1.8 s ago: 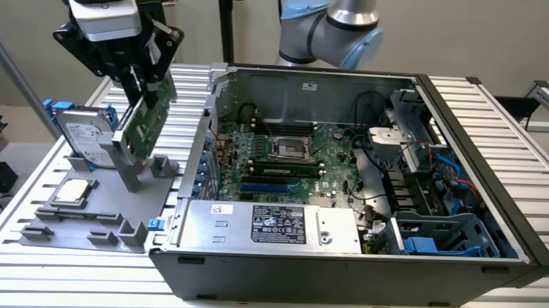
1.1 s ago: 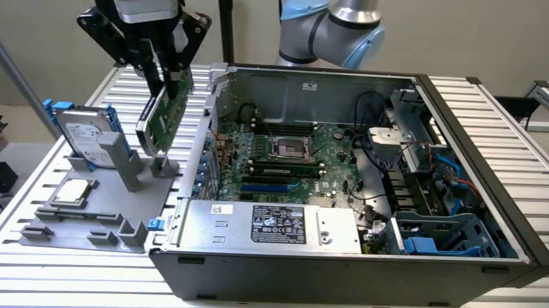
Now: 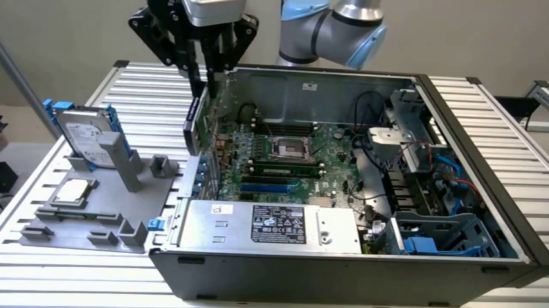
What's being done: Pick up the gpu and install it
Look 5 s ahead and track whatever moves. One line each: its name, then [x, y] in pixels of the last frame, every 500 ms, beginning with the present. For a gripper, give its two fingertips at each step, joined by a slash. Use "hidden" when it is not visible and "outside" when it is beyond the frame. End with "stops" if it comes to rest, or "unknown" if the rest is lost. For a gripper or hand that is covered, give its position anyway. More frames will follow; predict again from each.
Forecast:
graphics card: [204, 116] [220, 117] [236, 118] [253, 121] [267, 123] [278, 126] [284, 130] [290, 133] [295, 136] [299, 138] [302, 139]
gripper: [215, 95]/[202, 95] [233, 96]/[220, 95] [251, 97]/[238, 96] [266, 101]/[254, 100] [278, 105]/[266, 104] [287, 108]/[275, 108] [292, 112]/[281, 111] [295, 116]/[283, 116] [301, 120]/[290, 119] [307, 122]/[296, 122] [307, 122]/[296, 122]

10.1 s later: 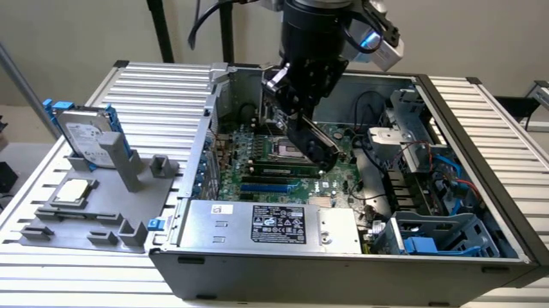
graphics card: [302, 133] [301, 132] [300, 132] [299, 133] [298, 134] [296, 137] [295, 138] [290, 141] [285, 144] [282, 148] [279, 153]
gripper: [303, 123]/[296, 127] [303, 124]/[296, 128] [302, 124]/[296, 130] [301, 126]/[296, 132] [300, 128]/[296, 134] [299, 130]/[296, 136] [298, 132]/[295, 139] [297, 135]/[295, 142] [286, 141]/[285, 148] [284, 145]/[283, 152] [282, 149]/[281, 157]

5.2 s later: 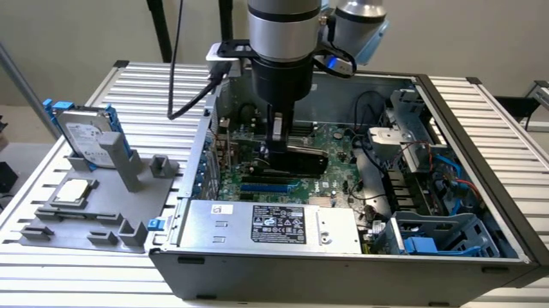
graphics card: [277, 156] [272, 159] [268, 163] [265, 166] [264, 168] [264, 169] stops
gripper: [281, 150]/[280, 158] [275, 154]/[274, 162] [269, 157]/[268, 165] [269, 161]/[268, 168] [269, 163]/[268, 171] [268, 165]/[267, 173] stops

